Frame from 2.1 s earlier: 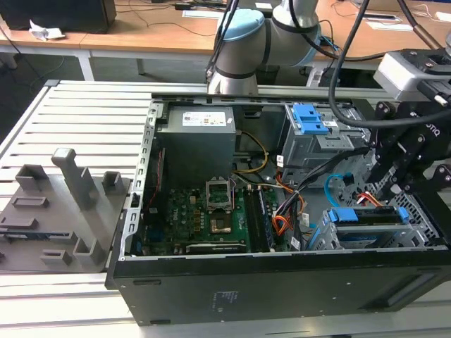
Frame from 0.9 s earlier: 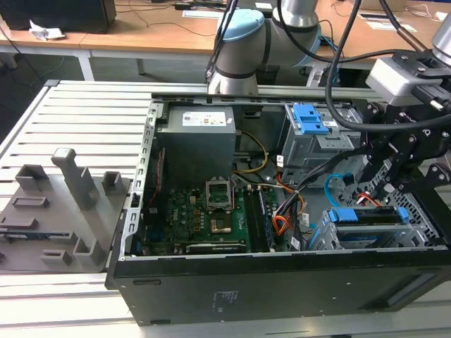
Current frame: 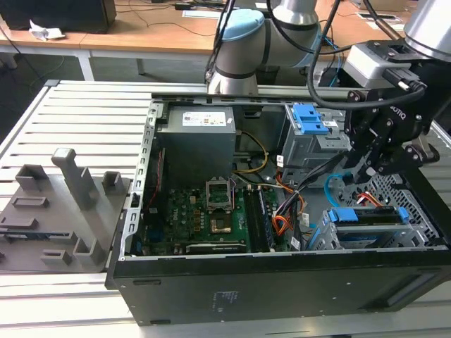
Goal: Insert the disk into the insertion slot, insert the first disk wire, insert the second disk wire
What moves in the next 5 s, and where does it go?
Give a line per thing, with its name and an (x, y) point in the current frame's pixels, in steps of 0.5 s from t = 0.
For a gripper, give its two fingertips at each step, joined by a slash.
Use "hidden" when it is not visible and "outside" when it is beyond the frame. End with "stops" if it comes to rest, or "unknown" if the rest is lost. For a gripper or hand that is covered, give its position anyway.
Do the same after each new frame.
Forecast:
blue SATA data cable: (333, 187) (333, 187) (333, 187) (333, 187) (332, 187) (333, 189) (334, 192) (336, 195) (338, 197) (341, 196) (343, 195)
gripper: (350, 166)/(361, 179) (345, 168)/(356, 181) (342, 172)/(353, 185) (341, 173)/(353, 186) (345, 178)/(348, 181) (345, 178)/(348, 181) (350, 188)/(353, 191) (356, 200)/(359, 203) (358, 205)/(362, 208) (361, 205)/(364, 209) (363, 204)/(366, 208)

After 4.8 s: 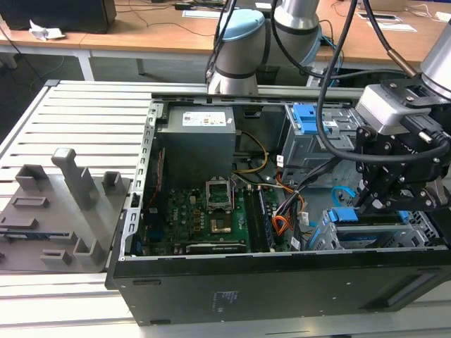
blue SATA data cable: (342, 196) (344, 195) (345, 194) (347, 193) (348, 192) (350, 192) stops

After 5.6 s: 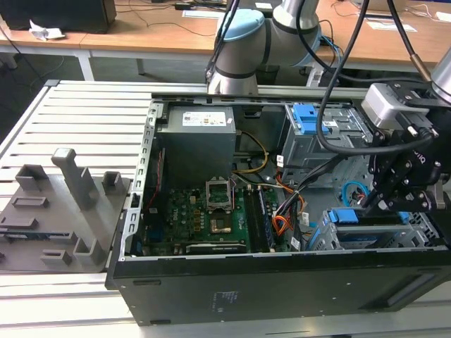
gripper: (371, 207)/(373, 210) (372, 209)/(374, 213) (372, 208)/(374, 212) (375, 205)/(377, 209) (376, 203)/(378, 207) (377, 201)/(379, 205) (377, 201)/(379, 206) (373, 196)/(381, 211) (370, 200)/(378, 215) (369, 201)/(377, 215) (372, 205)/(374, 211)

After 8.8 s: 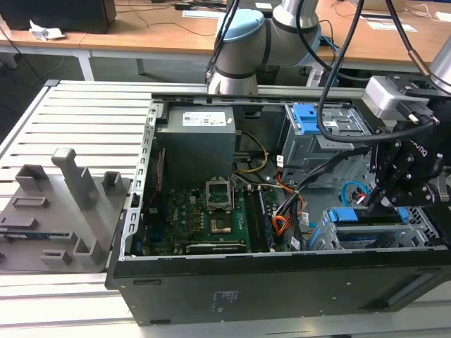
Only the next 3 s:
gripper: (374, 204)/(376, 208) (373, 203)/(375, 207) (372, 205)/(374, 208) (372, 205)/(374, 209) (371, 202)/(376, 210) (379, 188)/(383, 194) (386, 182)/(387, 182)

